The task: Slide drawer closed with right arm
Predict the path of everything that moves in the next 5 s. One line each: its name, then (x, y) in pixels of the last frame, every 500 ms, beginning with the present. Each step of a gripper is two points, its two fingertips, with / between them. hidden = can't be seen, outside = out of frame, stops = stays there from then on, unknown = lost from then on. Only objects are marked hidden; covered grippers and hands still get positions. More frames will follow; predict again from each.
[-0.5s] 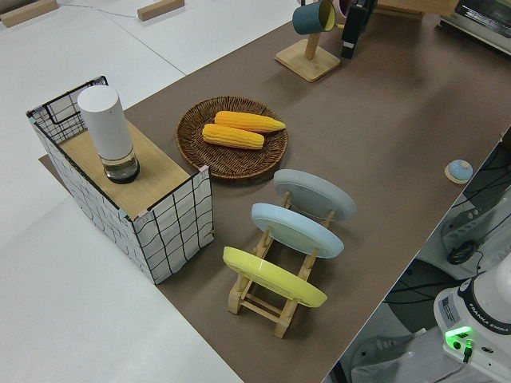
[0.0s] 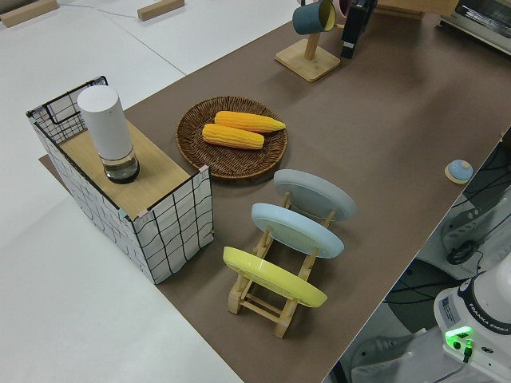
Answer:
right gripper: outside outside outside outside outside outside outside outside (429, 16)/(433, 18) (422, 11)/(426, 12) (416, 6)/(419, 7)

